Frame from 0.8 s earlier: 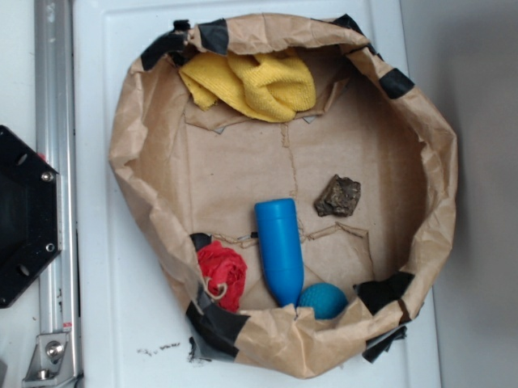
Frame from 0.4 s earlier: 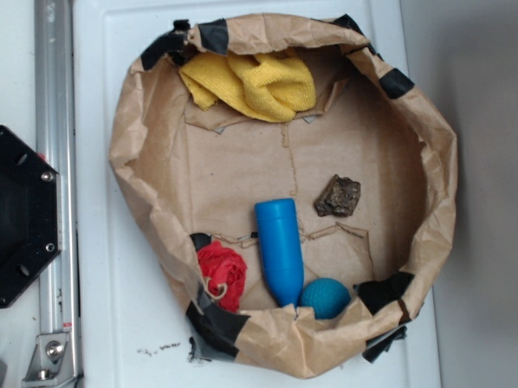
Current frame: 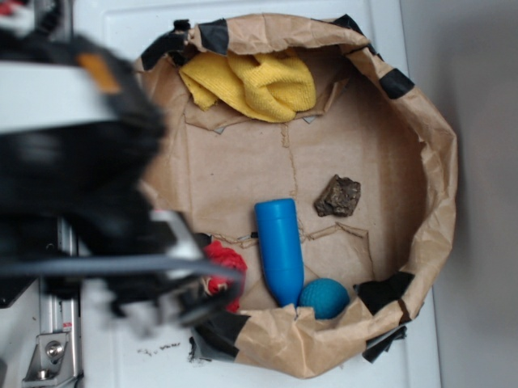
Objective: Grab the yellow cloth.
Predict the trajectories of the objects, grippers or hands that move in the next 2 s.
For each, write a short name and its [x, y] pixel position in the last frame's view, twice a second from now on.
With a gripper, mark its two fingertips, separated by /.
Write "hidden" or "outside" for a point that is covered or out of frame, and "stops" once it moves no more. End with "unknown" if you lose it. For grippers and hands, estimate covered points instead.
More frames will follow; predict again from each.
robot gripper: [101, 162]/[121, 242] [236, 81]/[246, 155] [285, 61]/[253, 129] [282, 62]/[250, 116] [278, 63]/[248, 102]

